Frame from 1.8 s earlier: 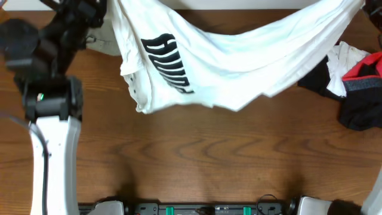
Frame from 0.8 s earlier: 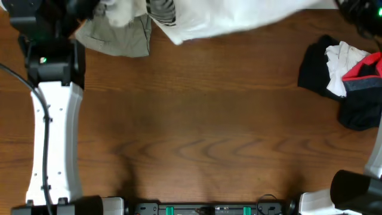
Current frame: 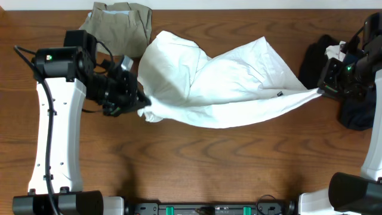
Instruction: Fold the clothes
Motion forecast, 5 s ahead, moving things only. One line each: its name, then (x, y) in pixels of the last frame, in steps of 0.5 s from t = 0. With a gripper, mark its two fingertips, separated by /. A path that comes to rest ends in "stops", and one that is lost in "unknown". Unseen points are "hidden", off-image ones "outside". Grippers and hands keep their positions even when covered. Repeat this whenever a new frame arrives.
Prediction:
white T-shirt with black print: (220, 85) (219, 88) (219, 91) (218, 94) stops
robot's left gripper: (148, 105)/(148, 105) (127, 116)/(136, 113) (122, 121)/(154, 114) (136, 142)/(165, 135) (136, 149)/(159, 131) (133, 150)/(154, 130) (131, 156)/(150, 135) (135, 151)/(147, 137) (139, 149)/(142, 146) stops
robot's right gripper: (320, 91)/(320, 91) (317, 91)/(330, 96) (315, 90)/(334, 98) (310, 108)/(326, 114) (293, 113)/(314, 125) (282, 121)/(299, 133) (281, 124)/(298, 137) (282, 126)/(297, 138) (294, 128)/(309, 141) (301, 127)/(313, 144) (302, 130)/(310, 146)

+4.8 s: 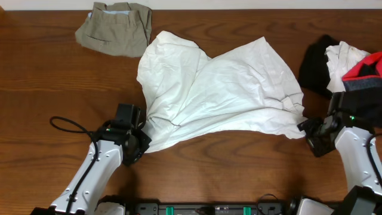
white T-shirt with black print: (218, 95) (218, 95) (218, 95) (218, 95) (218, 97) (217, 103) (217, 114) (220, 123) stops
robot's left gripper: (140, 151)/(143, 147) (140, 151)/(143, 147) (140, 151)/(143, 148) (140, 151)/(143, 148) (146, 153)/(146, 153) (143, 163)/(144, 163) (141, 174)/(141, 174) (138, 179)/(139, 178) (137, 173)/(137, 172) (136, 168)/(136, 167) (132, 172)/(133, 172)
robot's right gripper: (302, 130)/(311, 146) (302, 129)/(310, 144) (301, 129)/(309, 144) (299, 133)/(306, 146) (302, 144)/(302, 144) (307, 149)/(307, 149) (315, 154)/(315, 154) (331, 151)/(331, 151) (333, 149)/(333, 149) (334, 149)/(334, 149) (336, 150)/(336, 150)

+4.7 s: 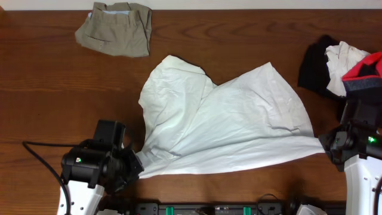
white T-shirt with black print: (221, 124) (222, 122) (223, 118) (223, 118) (223, 118) (223, 118) (223, 118) (223, 118) (223, 119) (210, 124) (207, 126)
robot's left gripper: (135, 174)/(136, 174) (133, 161)/(134, 160) (140, 129)/(141, 129) (143, 132)/(149, 129) (143, 150)/(151, 146) (132, 164)/(159, 152) (141, 172)/(162, 161) (152, 165)/(153, 165) (140, 168)/(141, 168) (111, 164)/(112, 163) (89, 176)/(114, 155)
robot's right gripper: (335, 149)/(335, 149) (335, 148)/(335, 148) (331, 139)/(331, 139) (327, 131)/(331, 138) (323, 129)/(332, 142) (312, 128)/(321, 140) (308, 129)/(317, 140) (308, 129)/(317, 140) (312, 130)/(318, 137) (317, 130)/(323, 136) (310, 127)/(317, 135)

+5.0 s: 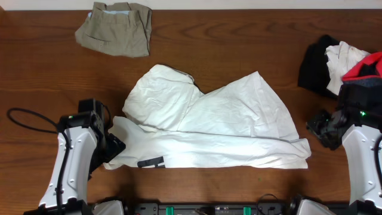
white T-shirt with black print: (207, 126) (207, 126) (207, 126) (207, 126) (207, 126) (207, 126) (207, 126) (207, 126) (208, 123) (207, 114) (205, 106)
robot's left gripper: (89, 176)/(114, 155) (101, 159)/(128, 140) (132, 130)/(154, 121) (149, 94)/(170, 88) (149, 71)/(167, 65) (147, 67)/(164, 61) (149, 68)/(165, 63) (157, 67)/(158, 67) (157, 60)/(157, 60) (150, 40)/(151, 40) (126, 43)/(127, 43)
robot's right gripper: (310, 127)/(317, 135) (287, 125)/(296, 132) (266, 103)/(283, 111) (252, 79)/(269, 86) (249, 79)/(265, 85) (248, 76)/(264, 81) (244, 76)/(256, 80) (251, 80)/(251, 80) (262, 77)/(262, 77) (270, 68)/(270, 68) (282, 66)/(282, 66)

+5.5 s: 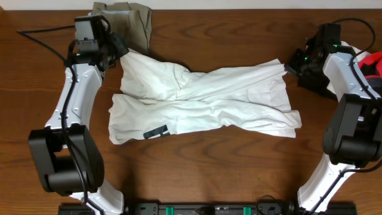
white T-shirt with black print: (202, 100) (202, 91) (202, 91) (202, 91) (202, 91) (202, 91) (208, 93) (205, 99) (211, 103) (214, 105) (214, 105)
robot's left gripper: (117, 44)/(118, 44) (105, 47)/(111, 43) (110, 55)/(125, 45) (161, 93)/(166, 91) (165, 118)/(166, 118) (157, 125)/(158, 124) (141, 126)/(142, 125) (124, 128)/(125, 126) (122, 130)/(123, 130) (113, 117)/(121, 109) (141, 70)/(154, 61)
robot's right gripper: (287, 69)/(287, 69) (299, 69)/(300, 70) (291, 60)/(303, 70) (257, 86)/(263, 88) (251, 105)/(253, 106) (256, 113)/(258, 114) (268, 113)/(270, 115) (277, 115)/(279, 116) (287, 121)/(287, 121) (298, 99)/(312, 110) (270, 67)/(291, 77)

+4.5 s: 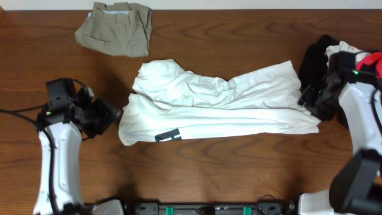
robot's left gripper: (113, 117)/(121, 109) (141, 70)/(154, 61) (142, 57)/(154, 48) (144, 61)/(156, 54) (161, 61)/(167, 58) (163, 60)/(164, 59) (162, 60)/(163, 60) (162, 60)/(163, 60) (163, 60)/(163, 60) (165, 56)/(166, 56) (158, 83)/(158, 83)
robot's right gripper: (298, 99)/(312, 110) (270, 67)/(291, 77) (265, 65)/(285, 75) (269, 71)/(291, 81) (271, 71)/(295, 81) (280, 72)/(305, 83) (281, 60)/(305, 67) (279, 71)/(295, 75) (280, 78)/(292, 82) (282, 81)/(289, 84) (283, 83)/(290, 85)

